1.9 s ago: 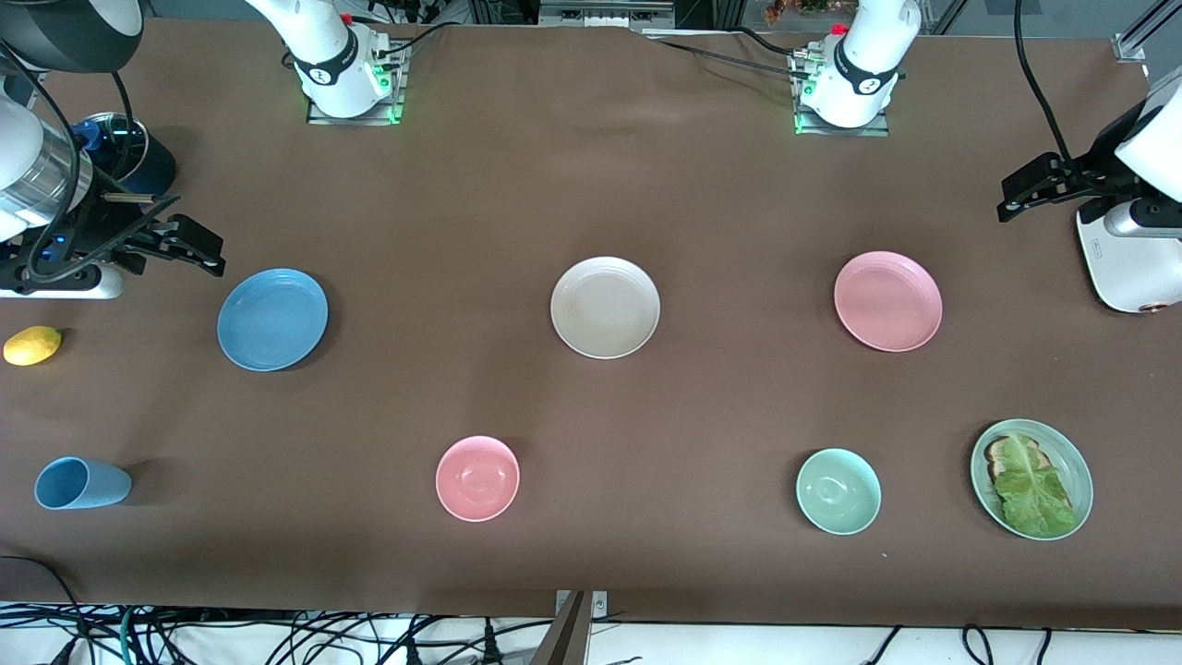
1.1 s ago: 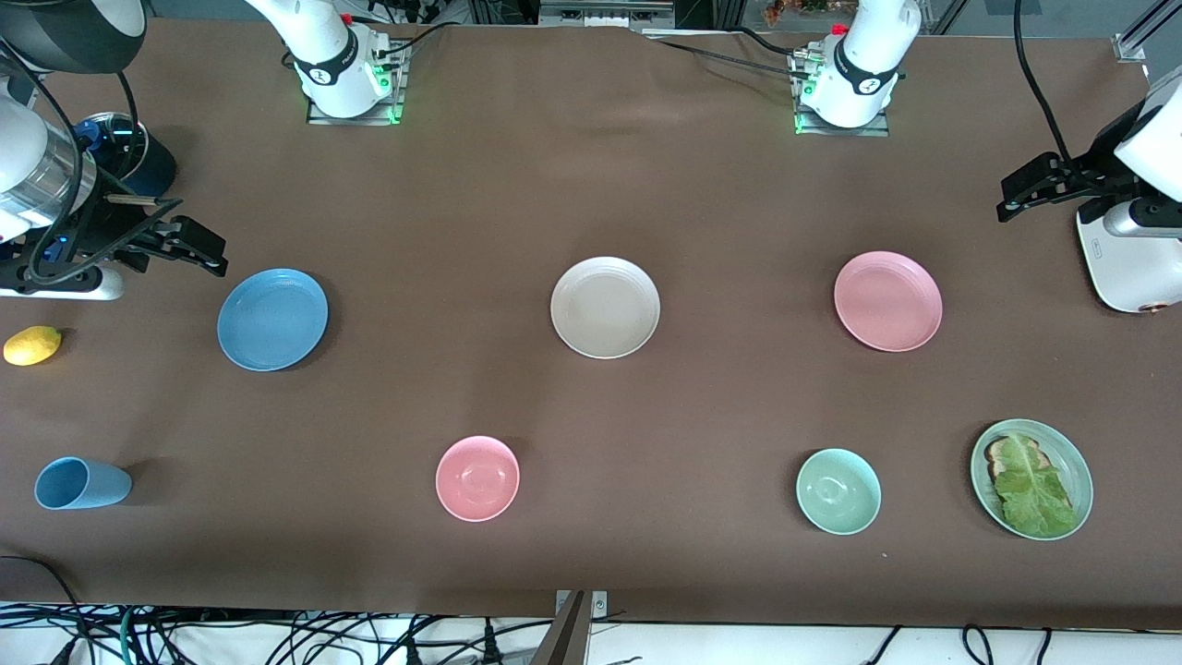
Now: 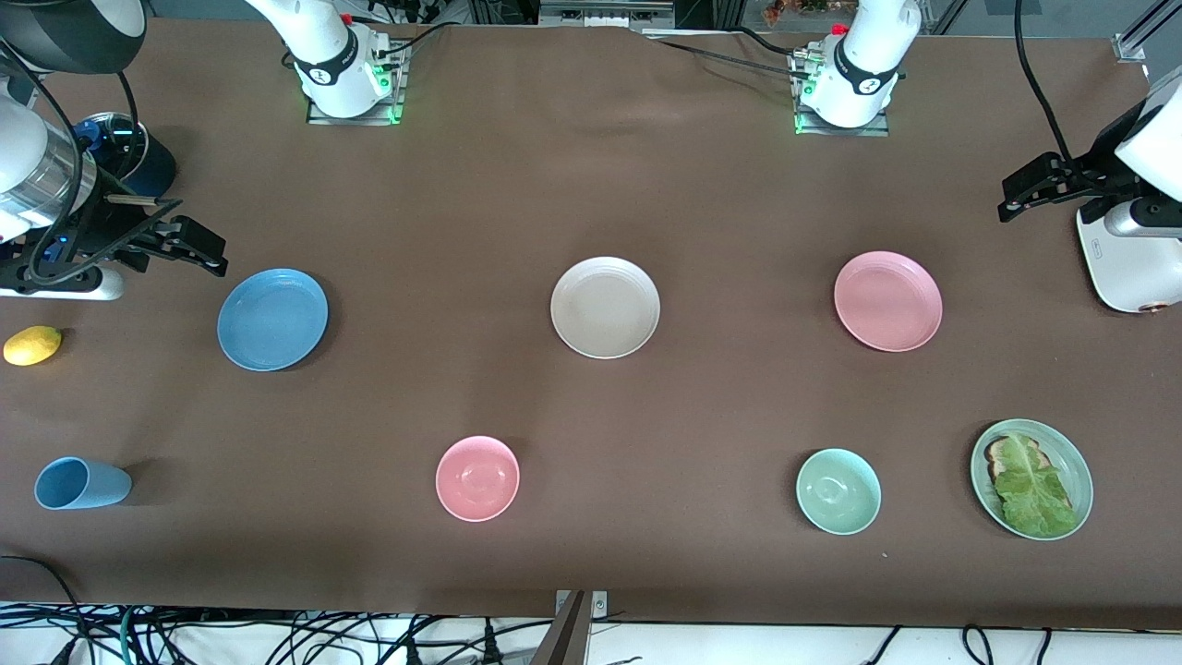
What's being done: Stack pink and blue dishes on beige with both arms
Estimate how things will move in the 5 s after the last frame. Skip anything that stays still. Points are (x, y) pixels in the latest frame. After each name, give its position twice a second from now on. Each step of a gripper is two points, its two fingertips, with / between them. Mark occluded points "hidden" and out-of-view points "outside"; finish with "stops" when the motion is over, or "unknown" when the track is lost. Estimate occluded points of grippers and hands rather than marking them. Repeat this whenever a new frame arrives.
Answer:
pink plate: (888, 301) (888, 301) (888, 301) (888, 301) (888, 301) (888, 301) (888, 301) (888, 301) (884, 292) (871, 297) (804, 288)
robot's left gripper: (1002, 214)/(1079, 215) (1002, 231)/(1078, 230) (1022, 262)/(1095, 258) (1024, 309)/(1087, 311) (952, 313)/(1004, 316) (926, 306)/(971, 316) (916, 294)/(957, 305) (926, 296)/(943, 301) (930, 296)/(933, 297) (923, 300)/(925, 300) (876, 296)/(879, 296)
robot's right gripper: (148, 266)/(220, 269) (148, 266)/(220, 269) (149, 265)/(220, 269) (149, 265)/(220, 269) (149, 265)/(220, 269) (143, 266)/(214, 271) (145, 268)/(214, 275) (164, 272)/(233, 274) (185, 273)/(254, 271) (169, 289)/(235, 276) (186, 305)/(249, 291)

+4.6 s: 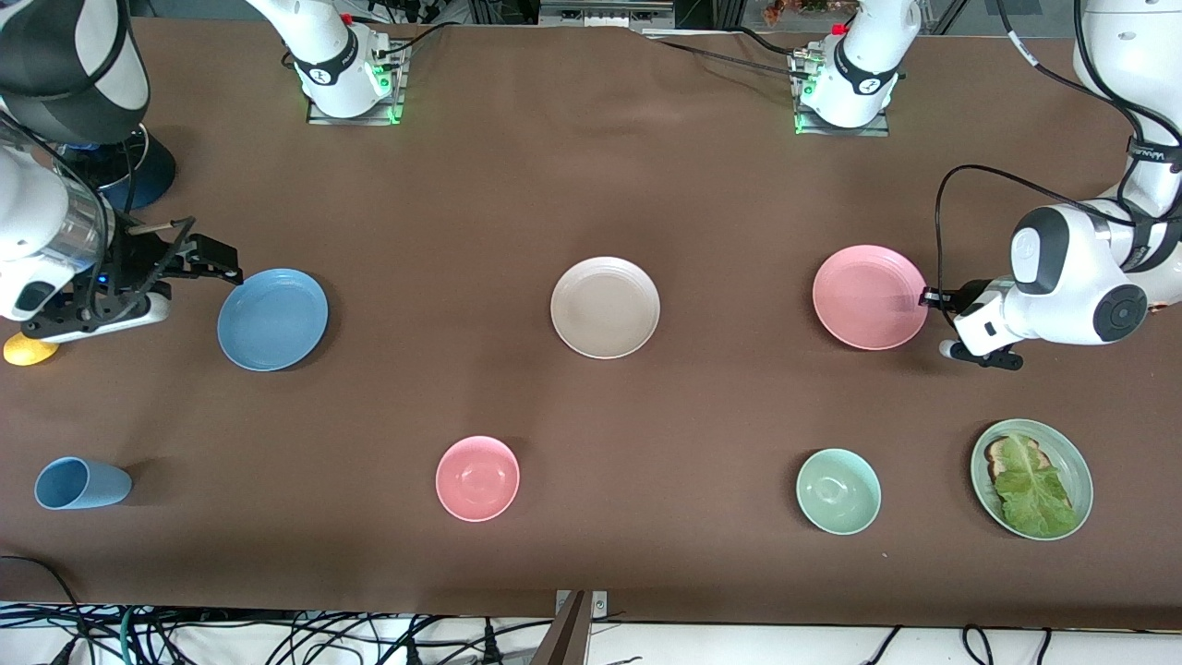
pink plate: (870, 297) (796, 287) (723, 276) (657, 270) (617, 273) (607, 284) (606, 295) (604, 305) stops
blue plate: (273, 320) (273, 320) (273, 320) (273, 320) (273, 320) (273, 320) (273, 320) (273, 319) (273, 317) (304, 318) (366, 322)
robot's left gripper: (922, 301)/(924, 301) (867, 295)/(870, 295) (781, 274)/(784, 274) (702, 259)/(704, 259) (661, 263)/(663, 263) (657, 272)/(660, 271) (654, 281)/(658, 280) (654, 300)/(689, 293) (751, 337)/(802, 332) (853, 353)/(905, 345) (933, 344)/(985, 327)
robot's right gripper: (172, 293)/(238, 279) (183, 306)/(245, 293) (165, 317)/(224, 306) (158, 324)/(209, 317) (181, 315)/(225, 310) (198, 312)/(231, 309) (209, 314)/(232, 312) (218, 316)/(230, 315) (221, 316)/(224, 315) (220, 321)/(222, 321) (238, 330)/(240, 329)

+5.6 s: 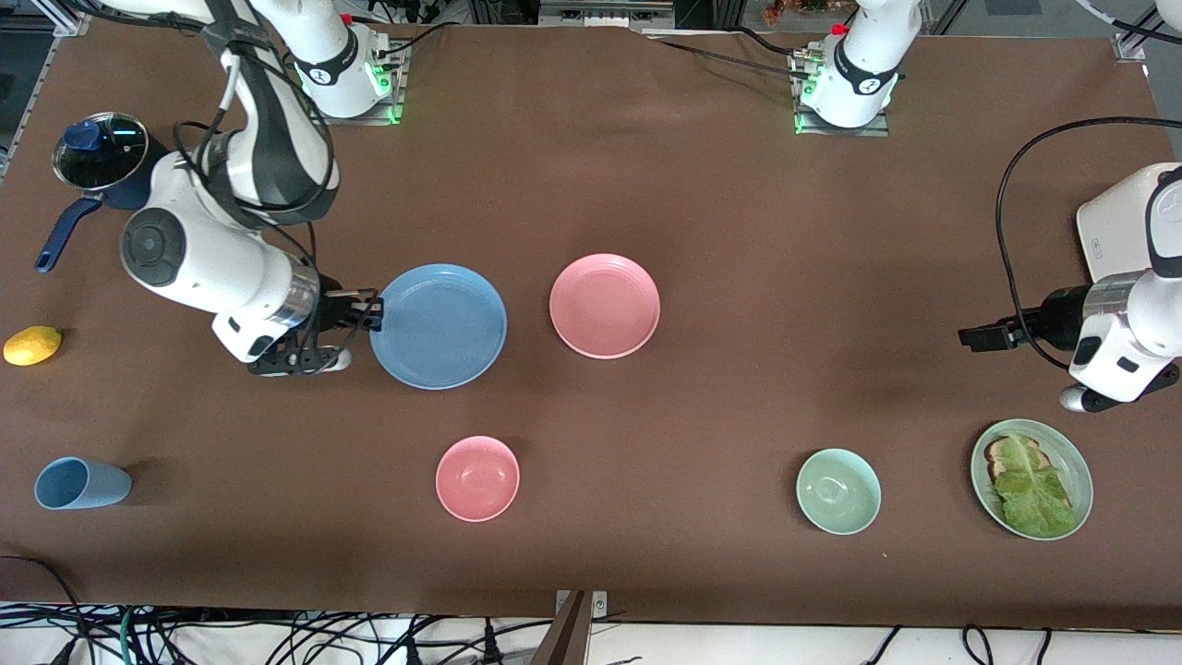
blue plate: (438, 327) (540, 327) (587, 318) (602, 308) stops
robot's left gripper: (963, 336)/(1017, 317) (971, 309)/(1031, 291) (1007, 243)/(1077, 240) (1007, 241)/(1081, 243) (1009, 239)/(1085, 243) stops
robot's right gripper: (375, 324)/(377, 324) (481, 315)/(484, 315) (532, 303)/(535, 304) (545, 293)/(547, 294) (551, 285)/(553, 285) (551, 286)/(559, 287) (516, 301)/(559, 309) (364, 307)/(419, 310) (216, 259)/(279, 260) (173, 240)/(241, 240) (169, 239)/(239, 238)

